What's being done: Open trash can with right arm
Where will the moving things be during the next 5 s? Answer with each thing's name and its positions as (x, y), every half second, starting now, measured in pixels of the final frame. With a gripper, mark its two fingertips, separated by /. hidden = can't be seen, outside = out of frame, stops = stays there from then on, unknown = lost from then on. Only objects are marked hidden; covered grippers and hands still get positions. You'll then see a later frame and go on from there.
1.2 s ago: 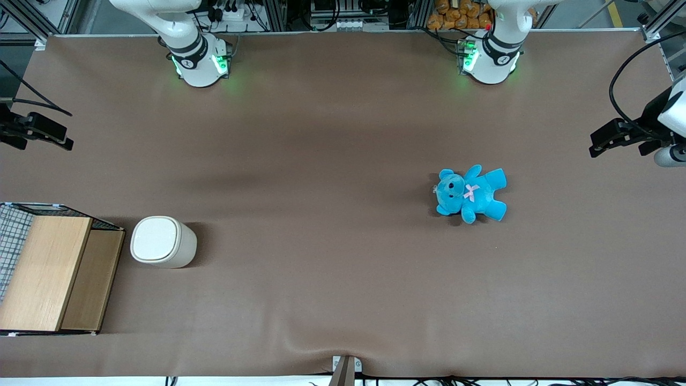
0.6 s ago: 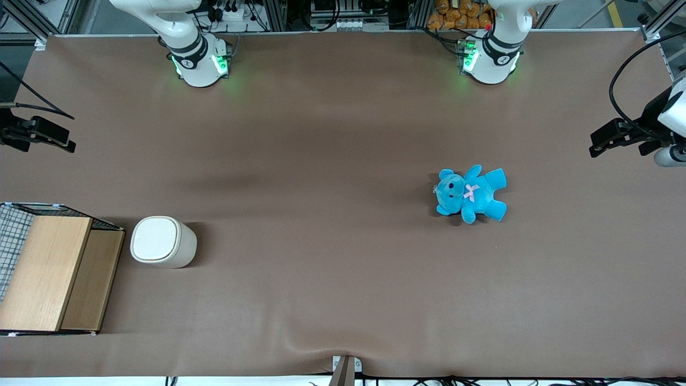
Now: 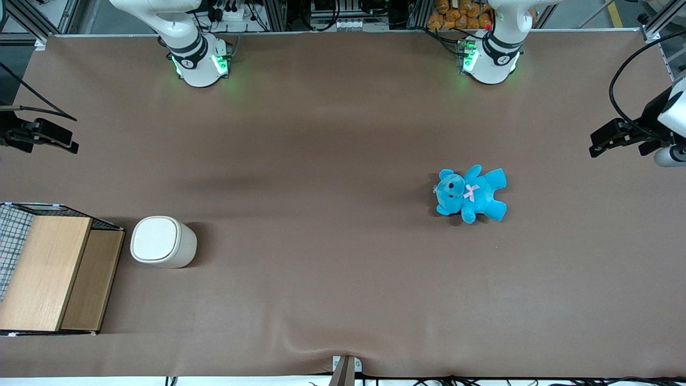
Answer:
gripper: (35, 149)/(76, 150) (55, 164)/(85, 164) (96, 204)/(101, 204) (123, 226)/(123, 226) (130, 240)/(130, 240) (133, 242)/(134, 242) stops

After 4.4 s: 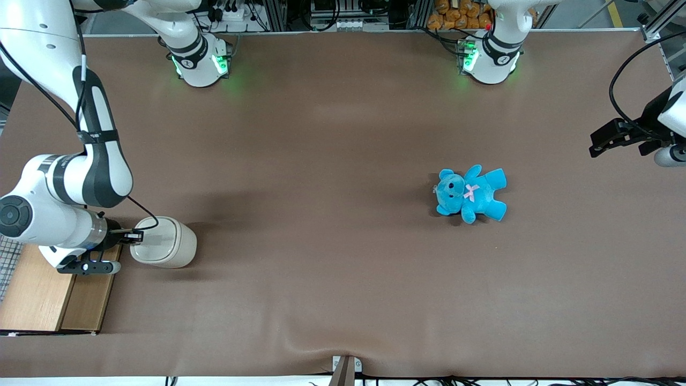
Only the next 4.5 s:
gripper: (139, 241)/(139, 241) (139, 241)/(139, 241) (139, 241)/(139, 241) (143, 236)/(143, 236) (134, 229)/(136, 229) (112, 230)/(132, 229) (65, 208)/(104, 207) (31, 166)/(74, 165) (30, 144)/(71, 144) (22, 141)/(65, 142)

